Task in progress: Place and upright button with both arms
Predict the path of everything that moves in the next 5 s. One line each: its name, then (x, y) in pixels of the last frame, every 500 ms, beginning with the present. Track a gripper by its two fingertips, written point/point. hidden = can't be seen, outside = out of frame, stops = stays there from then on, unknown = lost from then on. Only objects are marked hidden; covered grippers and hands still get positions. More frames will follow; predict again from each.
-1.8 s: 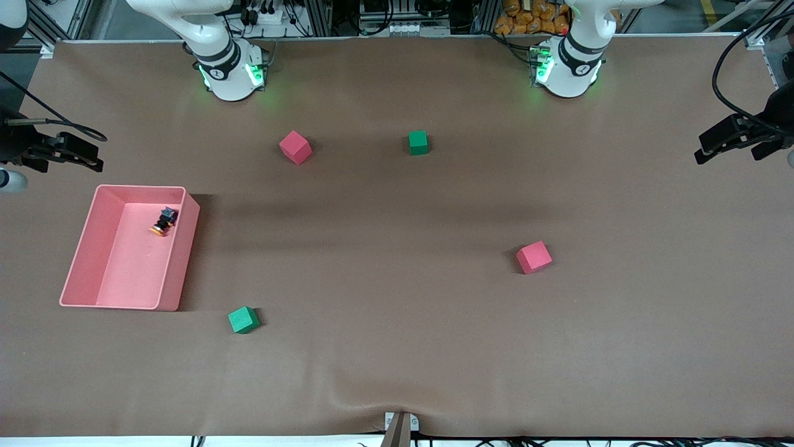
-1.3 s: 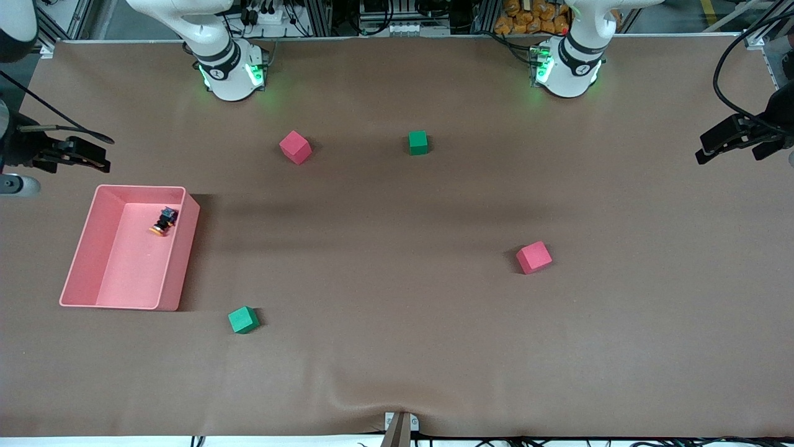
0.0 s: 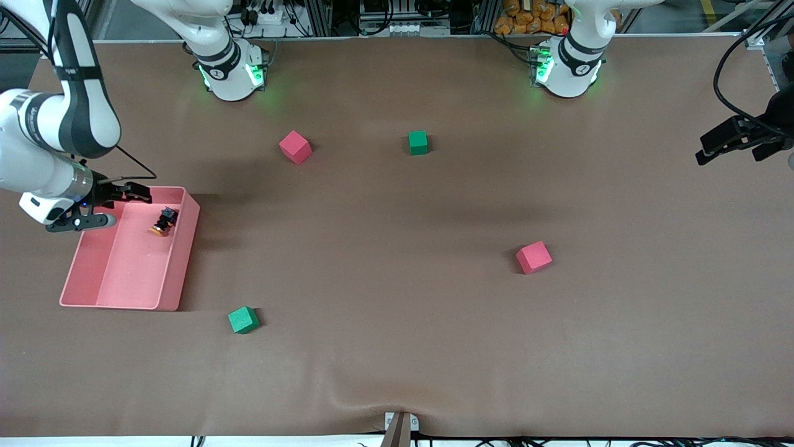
black push button with orange cap: (164, 221) (164, 221) (164, 221) (164, 221) (164, 221) (164, 221) (150, 223) (146, 232) (255, 224) (373, 230) (383, 237)
robot's right gripper: (112, 204)/(147, 199) (115, 208)/(145, 216) (134, 210)/(161, 222) (139, 214)/(166, 225) (149, 214)/(176, 225) (160, 217)/(177, 224) (152, 220)/(164, 224) (122, 224)/(137, 227) (239, 233)/(256, 227) (359, 227)/(373, 221) (370, 243)/(387, 238)

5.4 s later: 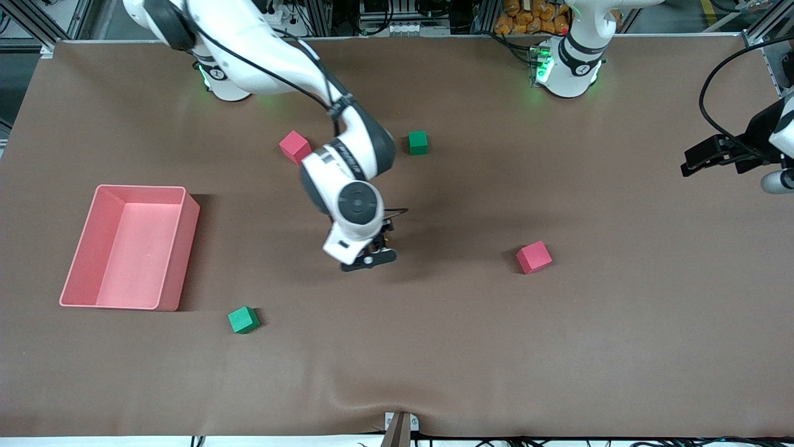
robot's left gripper: (685, 173)/(735, 169) (637, 189)/(685, 188) (565, 213)/(610, 207) (491, 228)/(532, 220) (447, 228)/(484, 220) (412, 240)/(446, 232) (389, 247)/(421, 238) (375, 248)/(404, 237) (370, 250)/(396, 238) stops
robot's right gripper: (343, 239)/(377, 232) (230, 243)/(271, 238) (153, 225)/(193, 224) (97, 213)/(140, 212) (25, 183)/(80, 180) (22, 147)/(79, 149) (8, 138)/(64, 142) (10, 141)/(62, 144) (8, 142)/(60, 145) stops

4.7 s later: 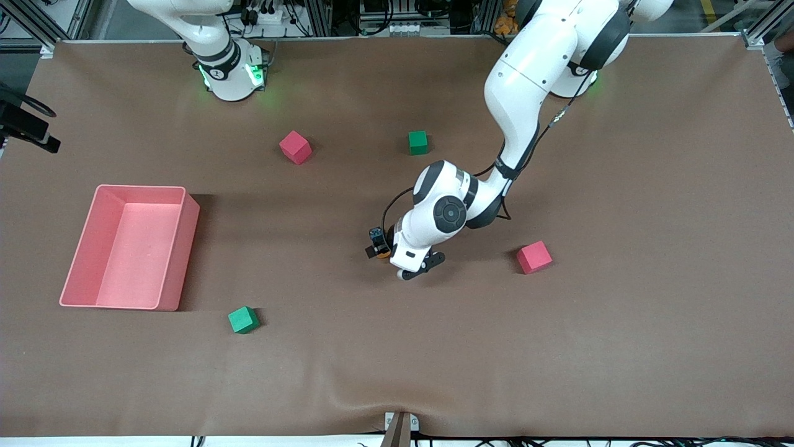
black push button with orange cap: (380, 242) (380, 242) (378, 244) (378, 248) (376, 251) (371, 243) (370, 231) (374, 225) (377, 219) (378, 213) (381, 213)
robot's left gripper: (371, 253)/(394, 241) (370, 251)/(391, 241) (370, 247)/(382, 241) (373, 249)/(384, 243) (368, 252)/(381, 247) (362, 241)/(375, 235) (359, 228)/(373, 223) (366, 226)/(379, 220) (370, 222)/(382, 216) (375, 217)/(387, 211) (376, 216)/(388, 211)

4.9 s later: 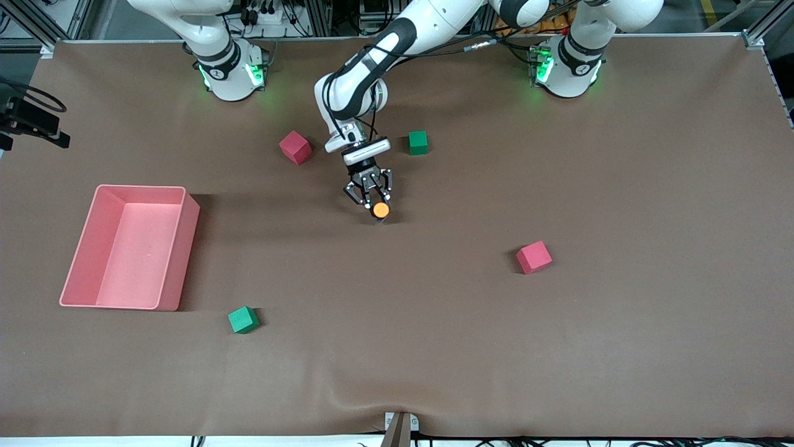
robot's left gripper: (376, 216)/(388, 210) (378, 219)/(390, 214) (378, 220)/(392, 214) (374, 220)/(395, 210) (364, 216)/(392, 204) (359, 201)/(387, 187) (356, 192)/(385, 177) (360, 193)/(392, 176) (388, 211)/(423, 191) (415, 218)/(456, 203) (487, 242)/(533, 233)

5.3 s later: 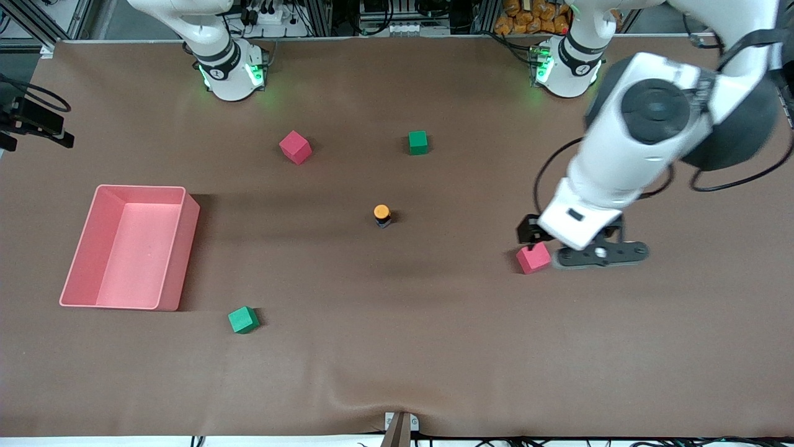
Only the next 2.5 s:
robot's left gripper: (531, 246)/(579, 242) (629, 233)/(680, 231) (713, 185)/(768, 182) (731, 138)/(787, 133) (740, 145)/outside (725, 148)/(777, 140)

